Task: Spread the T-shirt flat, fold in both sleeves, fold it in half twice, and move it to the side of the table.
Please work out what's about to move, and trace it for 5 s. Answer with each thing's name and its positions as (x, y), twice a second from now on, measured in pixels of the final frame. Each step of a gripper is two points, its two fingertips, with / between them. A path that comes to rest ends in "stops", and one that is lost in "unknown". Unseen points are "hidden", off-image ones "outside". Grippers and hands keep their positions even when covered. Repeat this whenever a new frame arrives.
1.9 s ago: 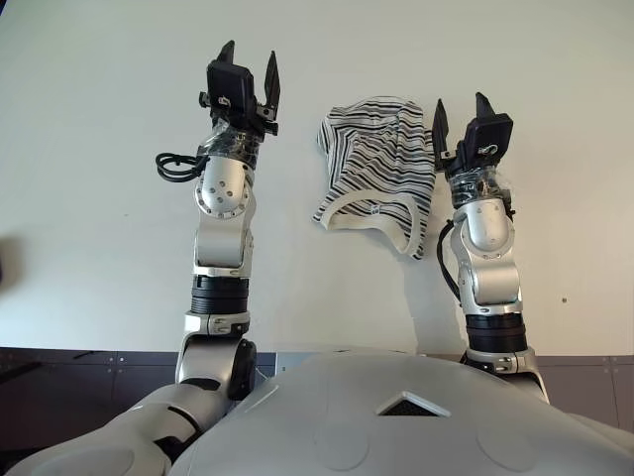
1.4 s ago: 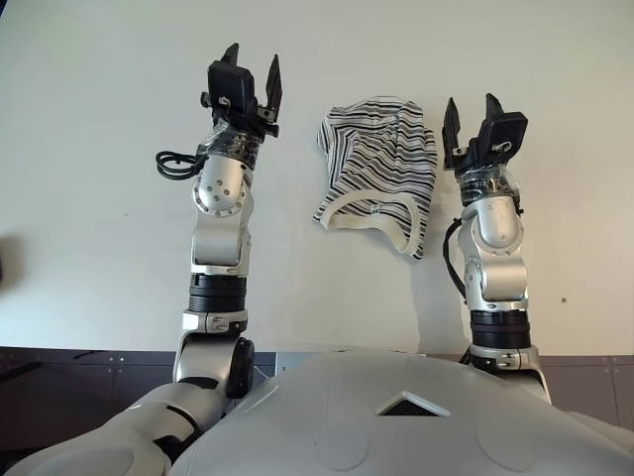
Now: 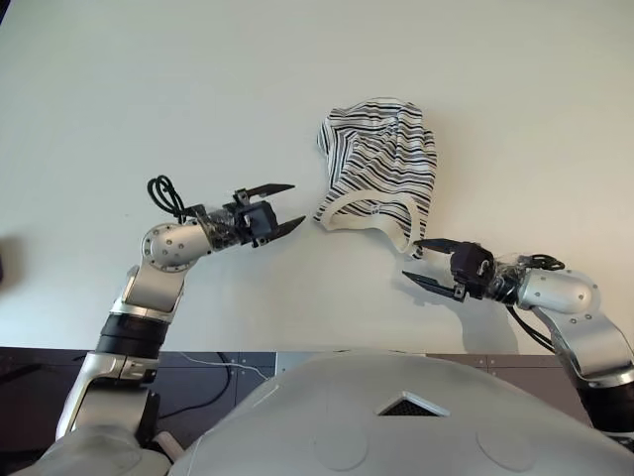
black and white striped T-shirt: (378, 170) (378, 169) (378, 167) (382, 169) (392, 184) (390, 171) (381, 192) (381, 194) (390, 197) (419, 205) (430, 208)
left gripper: (294, 185)/(305, 216) (295, 196)/(306, 226) (295, 204)/(307, 232) (300, 199)/(312, 226) (308, 194)/(322, 222) (319, 186)/(332, 215) (320, 178)/(332, 208) (325, 184)/(337, 214) (338, 194)/(347, 224) (326, 200)/(335, 228) (321, 202)/(331, 230)
right gripper: (402, 272)/(414, 242) (407, 261)/(420, 235) (412, 250)/(424, 232) (428, 248)/(431, 242) (456, 260)/(457, 255) (419, 179)/(422, 167) (416, 278)/(417, 271) (434, 225)/(437, 214) (456, 217)/(460, 208) (490, 237)/(494, 221) (497, 257)/(500, 236)

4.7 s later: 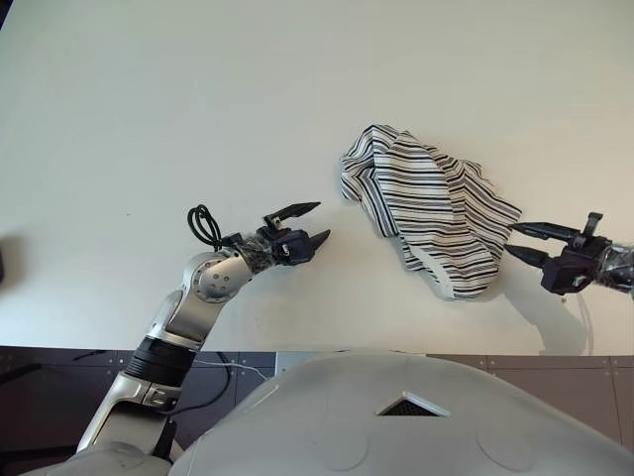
black and white striped T-shirt: (430, 208) (430, 208) (430, 208) (430, 208) (430, 208) (430, 208) (420, 202) (452, 193) (469, 194) (465, 196) (472, 197)
left gripper: (321, 202)/(331, 230) (321, 202)/(331, 230) (320, 201)/(329, 229) (322, 203)/(329, 231) (322, 200)/(329, 228) (322, 199)/(330, 227) (322, 192)/(332, 221) (373, 178)/(382, 210) (404, 170)/(409, 202) (398, 187)/(398, 219) (386, 182)/(389, 216)
right gripper: (503, 245)/(507, 226) (493, 259)/(496, 238) (488, 250)/(487, 231) (489, 254)/(489, 236) (483, 251)/(480, 239) (482, 252)/(478, 245) (464, 199)/(463, 188) (563, 191)/(561, 185) (558, 205)/(555, 200) (545, 187)/(541, 181) (586, 200)/(583, 194)

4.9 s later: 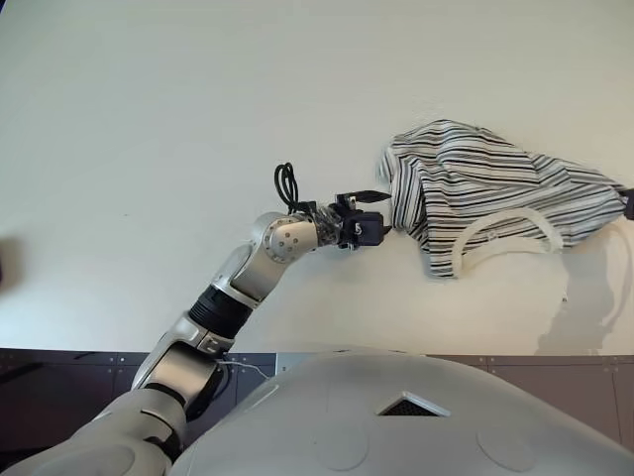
black and white striped T-shirt: (488, 197) (406, 194) (400, 197) (397, 199) (393, 203) (394, 203) (394, 203) (394, 203) (394, 203) (388, 174) (382, 89)
left gripper: (391, 195)/(392, 227) (367, 131)/(375, 172) (328, 158)/(337, 191) (302, 174)/(309, 203) (277, 184)/(282, 212) (292, 213)/(291, 238) (305, 226)/(299, 246) (317, 229)/(307, 244) (317, 225)/(310, 233) (301, 114)/(302, 124) outside
right gripper: (621, 199)/(618, 192) (445, 204)/(441, 199) (456, 205)/(453, 199) (481, 208)/(477, 203) (509, 223)/(506, 217) (505, 229)/(502, 223) (500, 228)/(497, 222) (494, 223)/(491, 218) (492, 222)/(489, 216) (493, 184)/(493, 173) outside

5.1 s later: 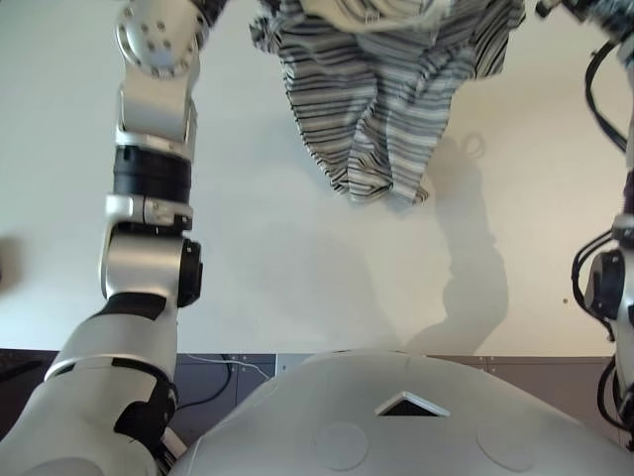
black and white striped T-shirt: (381, 69) (390, 45) (399, 20) (400, 7) (396, 40) (414, 158) (405, 192) (395, 227) (389, 248) (390, 250) (393, 261)
left gripper: outside outside outside outside outside (261, 107)/(260, 130) (267, 187)/(265, 207) (273, 267)/(270, 285) (298, 256)/(296, 273) (343, 152)/(343, 169) (339, 186)/(337, 200)
right gripper: outside outside outside outside outside (600, 120)/(596, 101) (566, 197)/(562, 177) (533, 275)/(528, 254) (482, 261)/(482, 240) (419, 151)/(426, 132) (413, 200)/(416, 182)

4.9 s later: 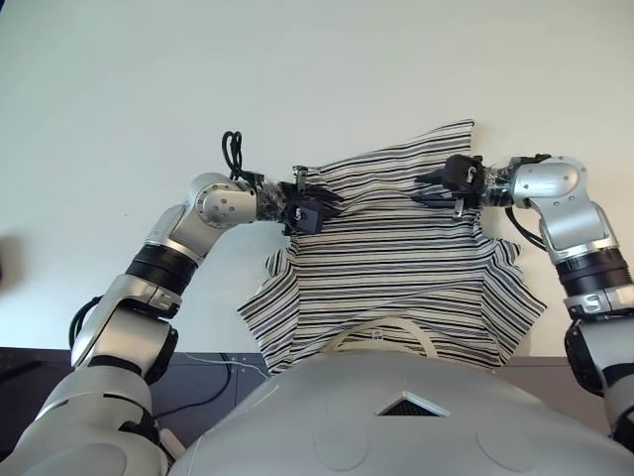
left gripper: (345, 199)/(342, 212) (316, 134)/(319, 152) (321, 157)/(323, 174) (319, 117)/(325, 131) (313, 35)/(326, 44) (324, 49)/(335, 58) (347, 127)/(351, 141) (369, 205)/(367, 223) (345, 186)/(345, 203) (321, 168)/(323, 183) (329, 173)/(334, 183)
right gripper: (410, 197)/(414, 178) (422, 211)/(425, 194) (421, 211)/(424, 194) (420, 212)/(422, 195) (418, 212)/(420, 195) (407, 208)/(409, 191) (389, 202)/(392, 184) (371, 195)/(374, 177) (379, 204)/(380, 186) (386, 213)/(386, 195) (386, 214)/(387, 196)

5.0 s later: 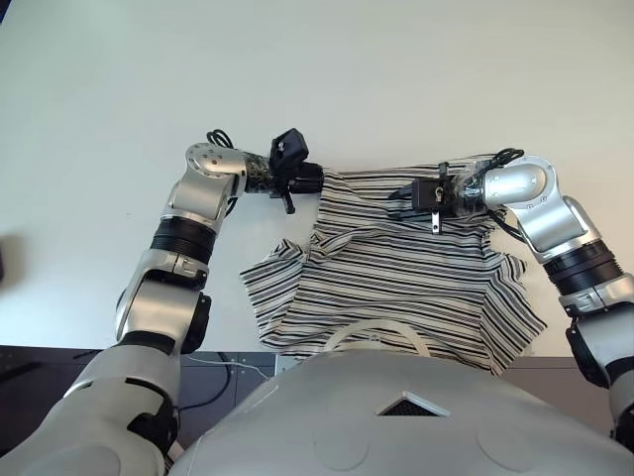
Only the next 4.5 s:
black and white striped T-shirt: (397, 266) (397, 264) (397, 264) (397, 264) (398, 262) (398, 259) (398, 252) stops
left gripper: (329, 173)/(334, 183) (337, 139)/(342, 145) (332, 127)/(338, 134) (318, 172)/(324, 185) (337, 168)/(343, 178) (335, 137)/(340, 141) (325, 80)/(328, 85) (313, 95)/(316, 108) (328, 145)/(327, 163) (362, 194)/(358, 212)
right gripper: (386, 214)/(387, 196) (385, 210)/(385, 191) (384, 208)/(384, 189) (384, 207)/(384, 189) (384, 207)/(384, 189) (384, 207)/(384, 189) (382, 204)/(382, 187) (380, 202)/(380, 185) (404, 191)/(406, 173) (443, 172)/(449, 152)

